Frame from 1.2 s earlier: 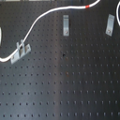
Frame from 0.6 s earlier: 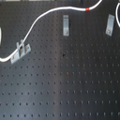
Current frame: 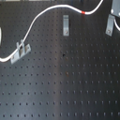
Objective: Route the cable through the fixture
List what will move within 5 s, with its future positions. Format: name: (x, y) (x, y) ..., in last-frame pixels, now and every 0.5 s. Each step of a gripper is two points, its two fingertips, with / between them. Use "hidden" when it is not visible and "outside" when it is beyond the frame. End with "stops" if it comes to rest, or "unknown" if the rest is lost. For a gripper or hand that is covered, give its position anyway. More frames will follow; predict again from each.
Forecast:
white cable with colored bands: (58, 6) (58, 7) (58, 7) (57, 4) (56, 2) (55, 2) (55, 2) (55, 2) (55, 2) (54, 1) (53, 1)
robot gripper: outside outside outside outside outside outside outside outside outside (101, 5)/(101, 2) (91, 9)/(91, 5)

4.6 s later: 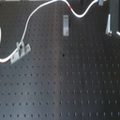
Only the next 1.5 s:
robot gripper: (101, 5)/(101, 2) (89, 10)/(89, 6) (86, 14)/(86, 11) (86, 19)/(86, 16)

